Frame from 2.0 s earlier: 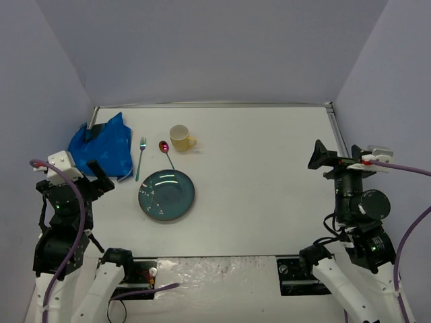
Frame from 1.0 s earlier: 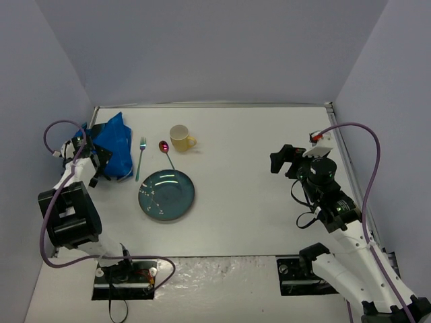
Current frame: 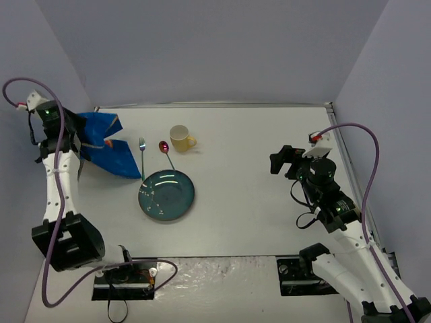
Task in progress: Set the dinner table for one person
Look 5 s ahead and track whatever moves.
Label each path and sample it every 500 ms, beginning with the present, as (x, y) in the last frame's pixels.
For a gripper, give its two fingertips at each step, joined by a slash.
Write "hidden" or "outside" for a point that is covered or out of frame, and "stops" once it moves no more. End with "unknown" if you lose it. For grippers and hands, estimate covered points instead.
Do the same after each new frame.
blue Mickey Mouse placemat: (105, 144) (141, 108) (249, 159) (268, 188) (267, 190) (267, 190) (266, 190) (259, 190) (263, 186) (262, 190) (262, 191)
robot's left gripper: (79, 117)/(79, 117) (164, 54)/(164, 54) (276, 120)/(276, 120) (261, 196)/(278, 208) (241, 139)/(260, 150) (252, 159)/(268, 168) (259, 168)/(269, 174) (235, 163)/(235, 163) (212, 183)/(222, 182) (207, 161)/(230, 164) (198, 176)/(218, 179)
robot's right gripper: (272, 156)/(296, 157) (279, 156)/(304, 158) (325, 160)/(350, 172) (328, 163)/(352, 180) (302, 170)/(324, 185) (303, 188)/(319, 205) (299, 191)/(310, 203) (309, 184)/(309, 184) (320, 151)/(325, 157) (310, 144)/(324, 156) (309, 152)/(325, 162)

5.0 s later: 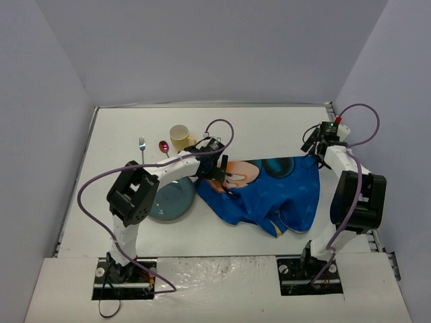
blue Mickey Mouse placemat: (262, 190) (262, 192) (263, 190) (267, 186) (268, 186) (270, 184) (275, 163) (280, 148) (279, 159) (270, 176) (267, 176)
robot's left gripper: (198, 176)/(219, 179) (198, 175)/(219, 178) (200, 173)/(221, 176) (200, 169)/(220, 173) (196, 169)/(214, 172) (209, 174)/(209, 174) (211, 152)/(211, 152) (224, 162)/(224, 162) (213, 156)/(213, 156) (203, 164)/(203, 164) (205, 158)/(205, 158)
robot's right gripper: (309, 152)/(324, 162) (303, 159)/(318, 168) (312, 156)/(312, 156) (313, 150)/(313, 150) (314, 149)/(314, 149) (314, 145)/(314, 145) (337, 106)/(337, 106) (381, 90)/(381, 90) (396, 80)/(396, 80) (321, 118)/(321, 118) (301, 106)/(301, 106)

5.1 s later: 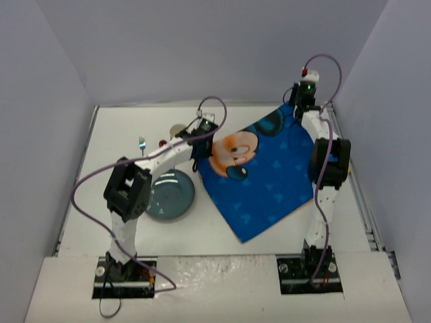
blue Mickey Mouse placemat: (269, 171) (266, 174) (266, 175) (262, 174) (259, 174) stops
robot's left gripper: (205, 154)/(205, 154) (201, 150)/(222, 153) (213, 164)/(231, 168) (201, 166)/(220, 167) (196, 167)/(215, 167) (195, 167)/(213, 166) (194, 166)/(213, 165) (196, 153)/(218, 153) (158, 162)/(182, 161) (121, 184)/(146, 177) (120, 187)/(144, 180)
robot's right gripper: (295, 100)/(301, 102) (305, 112)/(319, 117) (301, 153)/(312, 160) (299, 151)/(312, 158) (301, 145)/(314, 153) (323, 155)/(332, 166) (325, 156)/(336, 167) (309, 117)/(325, 126) (234, 137)/(251, 138) (191, 186)/(205, 186) (182, 191)/(193, 194)

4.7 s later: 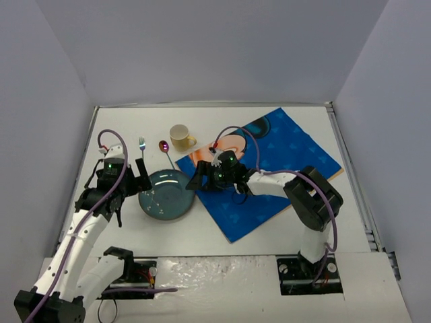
dark teal plate: (166, 195) (166, 195) (166, 195) (162, 195) (168, 191) (205, 164) (252, 152) (259, 158) (262, 160) (262, 163) (262, 165)
robot's left gripper: (122, 188)/(147, 181) (119, 187)/(143, 180) (118, 187)/(142, 179) (118, 188)/(142, 180) (119, 187)/(143, 180) (123, 176)/(147, 169) (127, 174)/(151, 169) stops
robot's right gripper: (186, 189)/(199, 190) (181, 193)/(191, 196) (178, 194)/(187, 197) (181, 195)/(181, 195) (185, 192)/(185, 192) (224, 161)/(224, 162) (268, 162)/(268, 162) (275, 166)/(275, 166) (277, 170)/(277, 170) (277, 173)/(277, 173) (276, 174)/(279, 180)

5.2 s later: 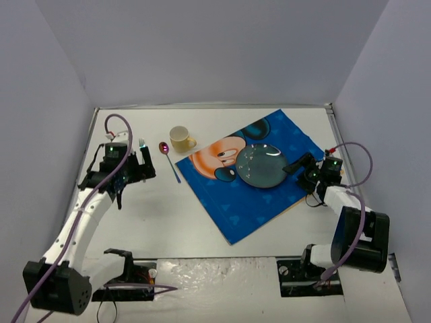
yellow mug: (181, 138) (181, 138) (181, 138) (181, 138) (182, 137) (185, 136) (190, 135) (190, 143) (191, 145) (194, 145) (196, 145)
robot's left gripper: (130, 174)/(153, 169) (142, 133)/(164, 128) (156, 133)/(174, 130) (170, 132)/(176, 131) (172, 134)/(172, 134) (171, 127)/(171, 127) (180, 136)/(181, 136) (180, 138)/(180, 138) (183, 140)/(183, 140) stops
robot's right gripper: (284, 168)/(294, 179) (292, 144)/(310, 155) (281, 145)/(300, 153) (276, 146)/(295, 153) (273, 149)/(292, 154) (227, 150)/(246, 140) (200, 156)/(213, 141) (198, 157)/(206, 146) (200, 157)/(204, 151) (203, 153)/(205, 149) (203, 152)/(204, 150)

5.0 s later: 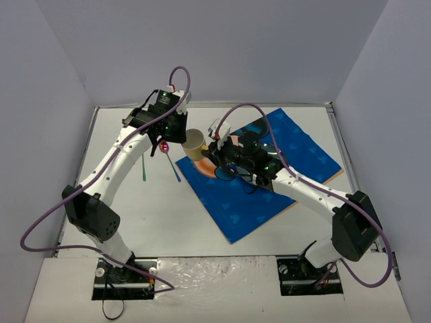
yellow mug: (195, 145) (209, 146) (234, 133) (267, 110) (285, 99) (280, 105) (282, 110) stops
robot's left gripper: (186, 140)/(186, 140) (180, 137)/(189, 138) (143, 140)/(167, 139) (122, 157)/(147, 153) (116, 157)/(141, 153) (112, 158)/(137, 154) (112, 158)/(137, 154) (112, 158)/(137, 154) (115, 161)/(139, 155) (131, 158)/(152, 150) (158, 157)/(171, 152)
robot's right gripper: (203, 152)/(204, 150) (213, 154)/(214, 153) (239, 137)/(241, 136) (270, 115)/(272, 115) (286, 105)/(287, 104) (281, 111)/(283, 110) (284, 114)/(285, 114) (283, 124)/(290, 122) (291, 108)/(313, 106) (259, 136)/(279, 138) (256, 160)/(276, 160)

